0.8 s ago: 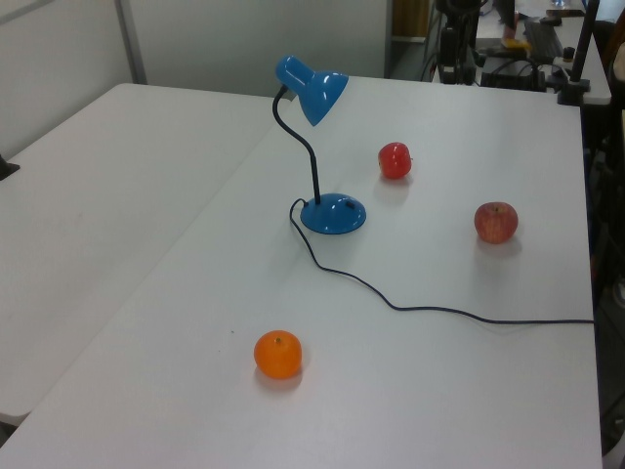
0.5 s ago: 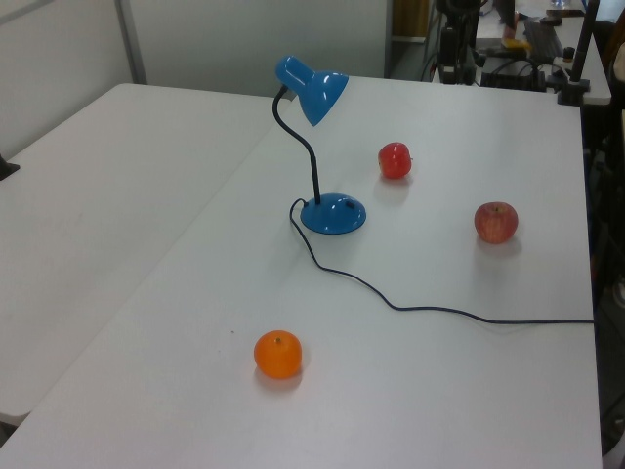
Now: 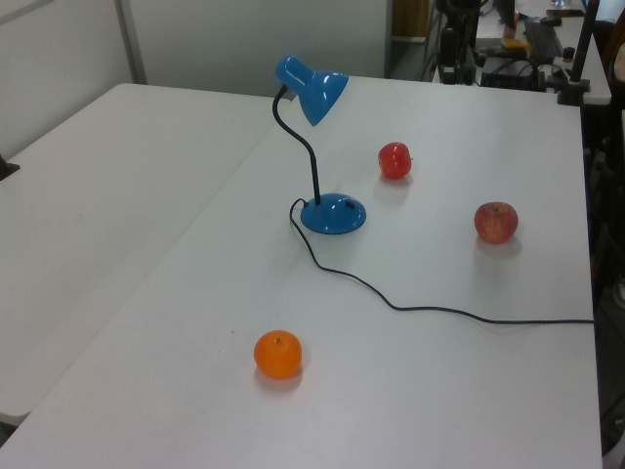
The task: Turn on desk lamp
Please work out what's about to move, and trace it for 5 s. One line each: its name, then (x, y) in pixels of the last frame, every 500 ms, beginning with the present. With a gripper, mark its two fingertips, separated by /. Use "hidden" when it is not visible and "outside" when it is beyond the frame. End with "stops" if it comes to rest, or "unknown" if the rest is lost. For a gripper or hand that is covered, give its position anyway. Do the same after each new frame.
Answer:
gripper: (460, 63)/(450, 83) (456, 78)/(452, 85) (449, 85)/(449, 85) (426, 125)/(426, 125) (400, 165)/(400, 165) (367, 189)/(367, 190) (346, 199)/(346, 199) (344, 202)/(344, 202) (342, 202)/(342, 203) (342, 202)/(342, 203) (379, 191)/(379, 192)

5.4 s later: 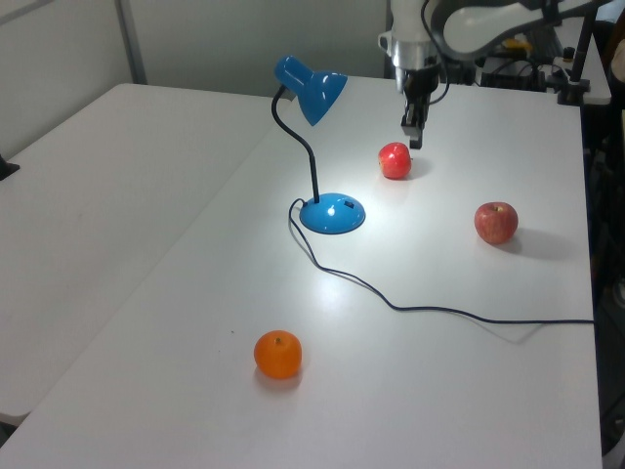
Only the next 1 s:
gripper: (416, 147)/(416, 148) (449, 97)/(448, 98) (463, 80)/(456, 93)

